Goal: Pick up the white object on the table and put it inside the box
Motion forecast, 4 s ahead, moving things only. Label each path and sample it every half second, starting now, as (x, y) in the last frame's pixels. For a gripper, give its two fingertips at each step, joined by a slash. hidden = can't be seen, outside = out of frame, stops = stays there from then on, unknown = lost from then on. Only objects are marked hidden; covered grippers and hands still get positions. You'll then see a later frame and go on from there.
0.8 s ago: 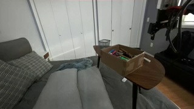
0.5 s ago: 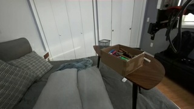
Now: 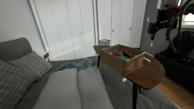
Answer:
white stick: (143, 58) (143, 58) (143, 58) (143, 58) (143, 58) (142, 58) (139, 54) (131, 44) (123, 34)
gripper: (166, 36)/(153, 39) (166, 36)/(153, 40) (161, 42)/(151, 45) (152, 49)/(144, 50) (149, 55)/(142, 56) (144, 57)/(141, 58) (142, 57)/(141, 57) (141, 38)/(139, 38) (124, 34)/(123, 35)

